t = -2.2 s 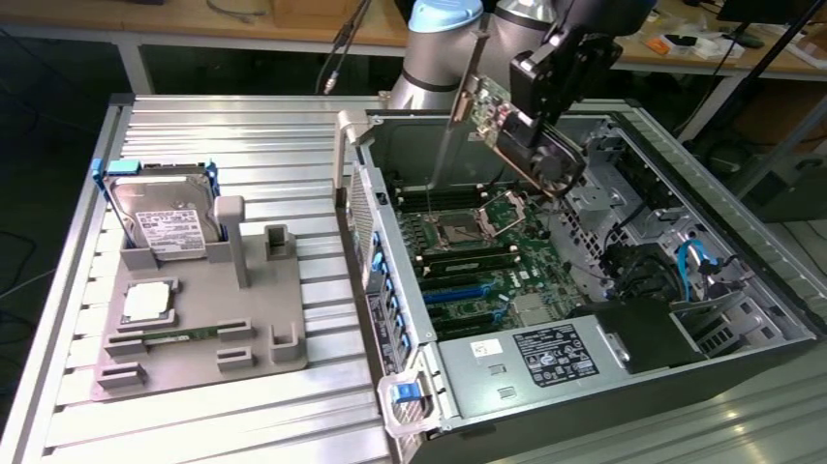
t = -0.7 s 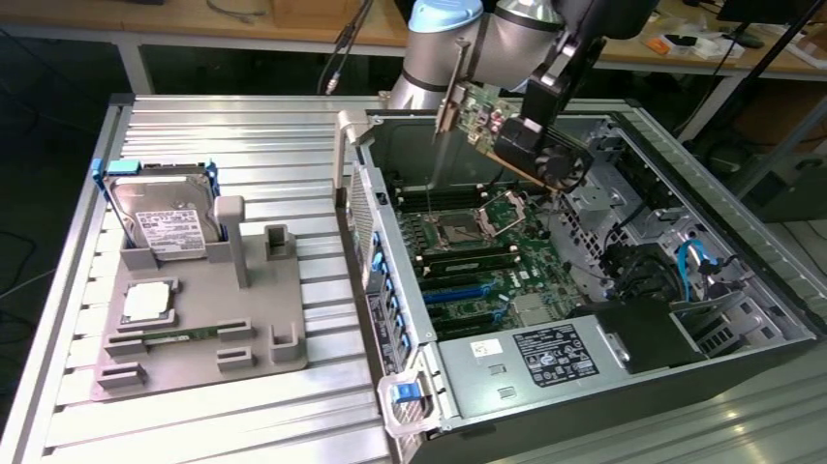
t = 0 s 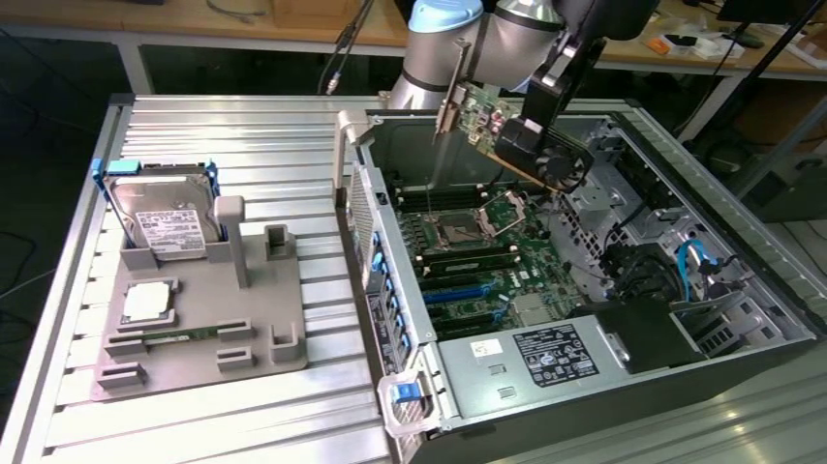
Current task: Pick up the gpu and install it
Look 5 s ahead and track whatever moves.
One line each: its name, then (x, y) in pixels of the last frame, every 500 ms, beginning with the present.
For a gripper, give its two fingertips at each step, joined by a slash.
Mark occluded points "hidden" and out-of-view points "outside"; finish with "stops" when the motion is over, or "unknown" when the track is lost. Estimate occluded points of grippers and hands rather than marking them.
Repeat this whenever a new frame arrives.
graphics card with black fan: (517, 138) (517, 138) (516, 139) (515, 139) (514, 141) (513, 142) (512, 144) (512, 147) (514, 150) (525, 153) (537, 155)
gripper: (535, 134)/(528, 142) (535, 134)/(528, 142) (535, 135)/(529, 143) (534, 135)/(529, 144) (532, 136)/(529, 146) (530, 137)/(530, 147) (528, 138)/(531, 149) (527, 139)/(532, 150) (528, 141)/(534, 152) (537, 144)/(545, 155) (552, 145)/(560, 156)

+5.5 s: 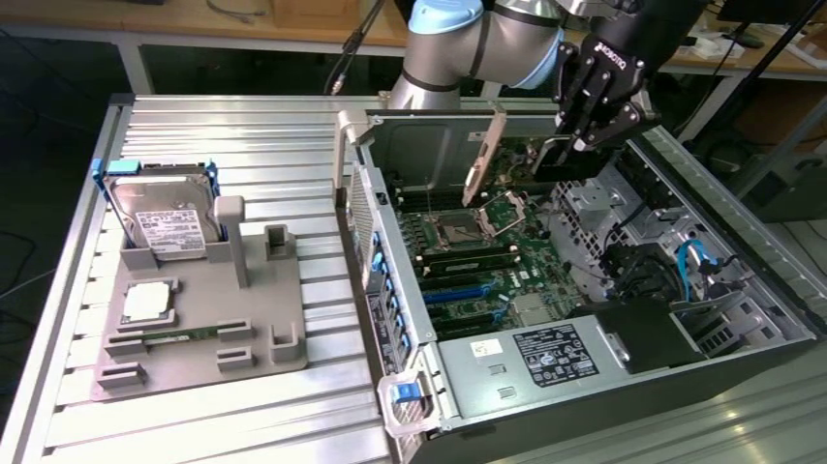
graphics card with black fan: (548, 157) (548, 157) (548, 157) (544, 158) (532, 163) (526, 172) (520, 182) (512, 189) (507, 194) (504, 200) (501, 208)
gripper: (559, 146)/(567, 157) (559, 146)/(567, 157) (559, 146)/(567, 157) (554, 147)/(562, 158) (546, 150)/(554, 161) (541, 160)/(548, 171) (537, 169)/(544, 180) (528, 177)/(535, 188) (521, 183)/(528, 194) (520, 188)/(527, 199) (518, 197)/(524, 208)

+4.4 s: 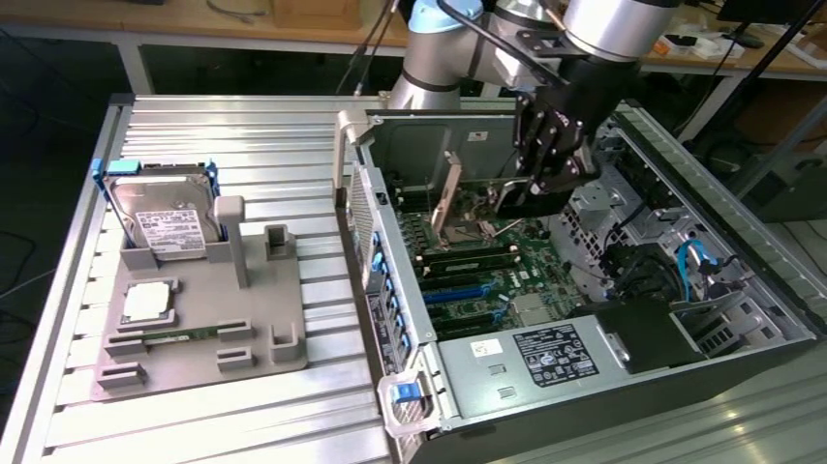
graphics card with black fan: (505, 198) (502, 207) (498, 214) (493, 223) (488, 230) (484, 237) (478, 244) (473, 250) (470, 255) stops
gripper: (521, 187)/(527, 198) (519, 195)/(525, 206) (517, 203)/(523, 214) (513, 211)/(519, 222) (509, 217)/(515, 228) (504, 225)/(510, 237) (501, 233)/(507, 244) (491, 240)/(496, 251) (486, 244)/(491, 255) stops

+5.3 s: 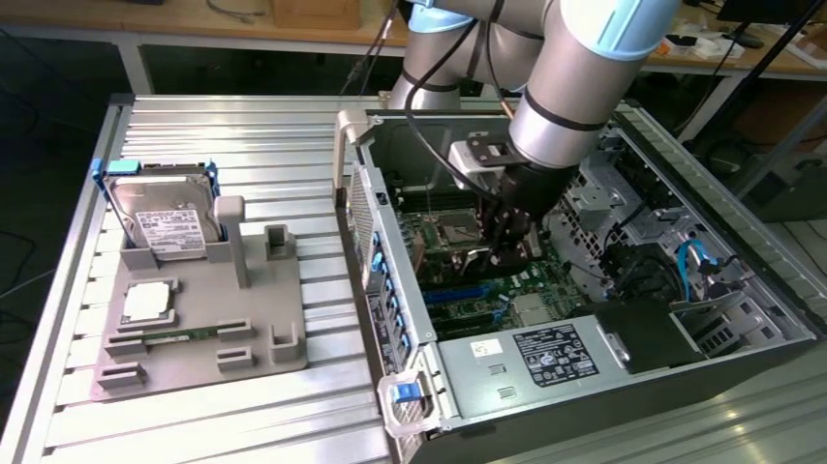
gripper: (485, 252)/(490, 263) (486, 254)/(491, 265) (486, 255)/(491, 266) (485, 255)/(490, 266) (481, 255)/(486, 267) (479, 258)/(484, 270) (476, 259)/(481, 270) (473, 259)/(478, 271) stops

